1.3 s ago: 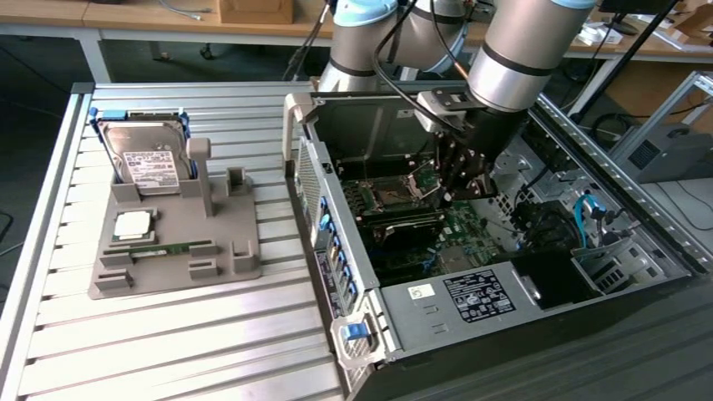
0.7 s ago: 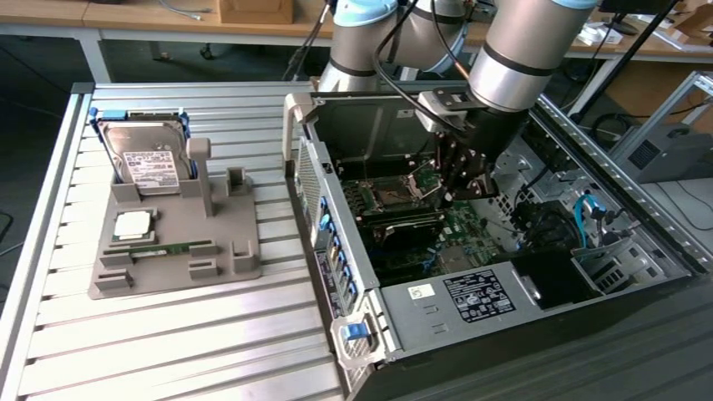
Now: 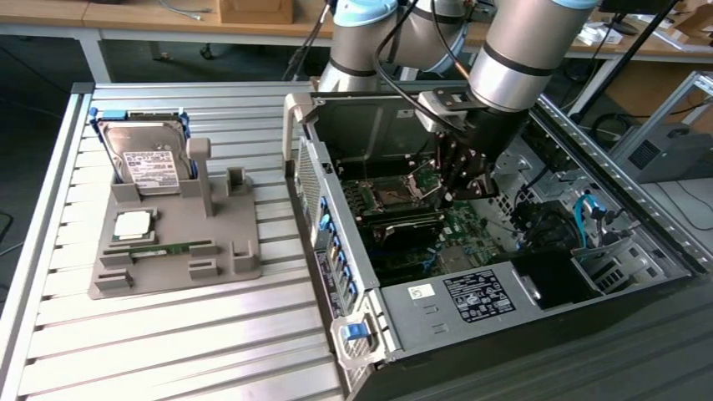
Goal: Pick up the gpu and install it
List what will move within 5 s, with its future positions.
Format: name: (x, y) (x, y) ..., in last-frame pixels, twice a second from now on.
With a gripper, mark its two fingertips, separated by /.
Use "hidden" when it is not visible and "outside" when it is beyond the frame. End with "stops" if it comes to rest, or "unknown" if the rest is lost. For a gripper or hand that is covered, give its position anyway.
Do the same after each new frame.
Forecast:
gripper: (441, 204)/(441, 204) (436, 205)/(436, 205) (423, 207)/(423, 207) (411, 209)/(411, 210) (399, 214)/(399, 215) (395, 217)/(395, 217) (388, 219)/(388, 219) (385, 221)/(385, 221) (382, 222)/(383, 223) stops

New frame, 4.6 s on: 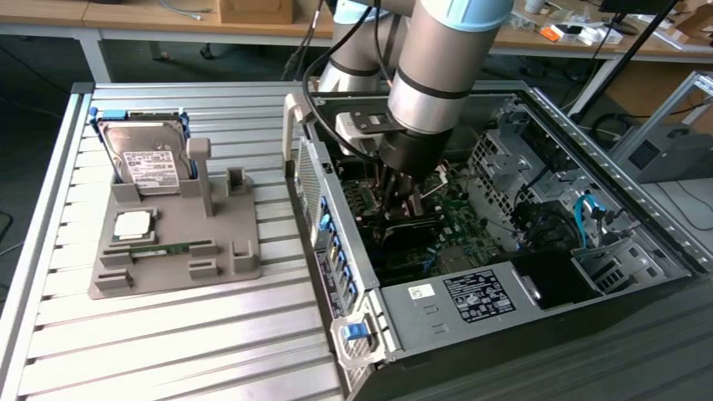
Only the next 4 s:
gripper: (380, 224)/(381, 224) (379, 225)/(380, 225) (379, 225)/(379, 225) (379, 224)/(379, 225) (382, 218)/(383, 219) (392, 217)/(393, 217) (406, 215)/(406, 216) (418, 214)/(418, 214) (430, 212)/(431, 212)

